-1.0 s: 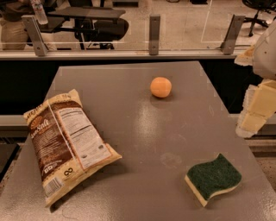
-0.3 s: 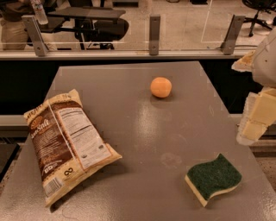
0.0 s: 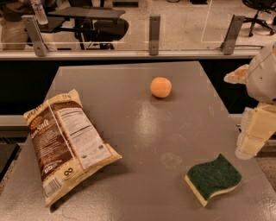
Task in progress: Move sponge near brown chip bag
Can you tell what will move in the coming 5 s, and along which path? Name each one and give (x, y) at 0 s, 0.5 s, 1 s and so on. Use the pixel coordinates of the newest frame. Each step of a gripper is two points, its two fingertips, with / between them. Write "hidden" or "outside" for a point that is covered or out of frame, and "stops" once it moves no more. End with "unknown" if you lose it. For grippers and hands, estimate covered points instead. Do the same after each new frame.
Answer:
green and yellow sponge: (213, 179) (213, 179) (213, 179) (213, 179) (213, 179) (209, 172) (194, 163) (174, 151) (154, 140) (144, 139) (140, 144)
robot gripper: (225, 79)/(242, 156) (210, 99)/(237, 177) (201, 115)/(234, 195) (196, 130)/(230, 204) (195, 146)/(222, 201) (194, 152)/(211, 189) (182, 147)/(194, 177) (163, 136)/(173, 164) (144, 125)/(152, 152) (135, 125)/(142, 151) (131, 121)/(144, 158)

